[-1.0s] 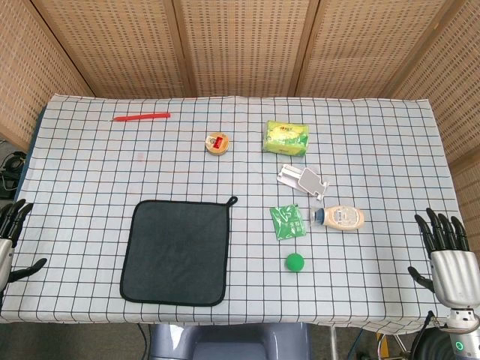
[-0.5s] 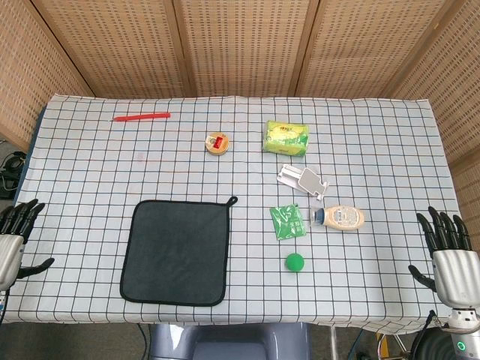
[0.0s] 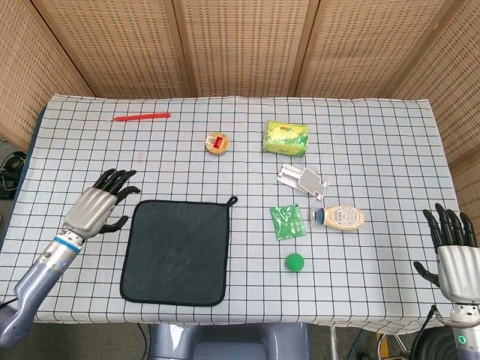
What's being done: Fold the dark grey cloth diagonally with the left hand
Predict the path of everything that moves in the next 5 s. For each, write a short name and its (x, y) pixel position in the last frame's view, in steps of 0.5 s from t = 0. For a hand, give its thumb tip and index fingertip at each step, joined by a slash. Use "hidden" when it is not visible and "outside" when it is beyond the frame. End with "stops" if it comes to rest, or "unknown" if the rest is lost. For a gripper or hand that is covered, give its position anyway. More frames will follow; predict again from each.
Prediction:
dark grey cloth with yellow underside: (177, 253) (177, 253) (177, 253) (177, 253) (177, 253) (177, 253) (178, 252) (175, 255) (169, 261) (165, 264) (163, 266)
left robot hand: (127, 218)/(139, 191) (186, 209)/(200, 192) (214, 207)/(224, 196) (218, 207)/(227, 198) (223, 206)/(229, 199) (225, 207)/(228, 203) (221, 208)/(224, 204) (199, 230)/(202, 226) (168, 258)/(172, 255) (151, 273)/(155, 269) (139, 281)/(143, 277)
right robot hand: (415, 263)/(425, 210) (421, 260)/(432, 208) (427, 258)/(441, 205) (429, 257)/(444, 204) (431, 256)/(448, 203) (431, 256)/(449, 202) (429, 257)/(445, 203) (426, 259)/(442, 204) stops

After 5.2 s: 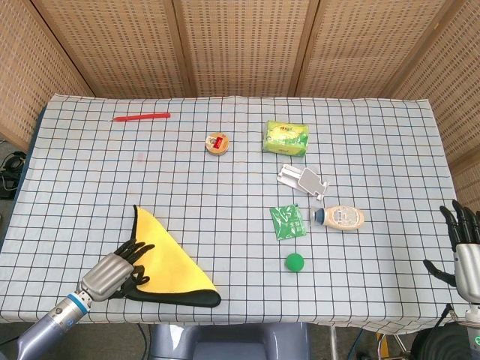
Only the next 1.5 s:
left robot hand: (135, 283)/(139, 280) (130, 288)/(134, 284) (126, 288)/(130, 284) (119, 301)/(141, 267)

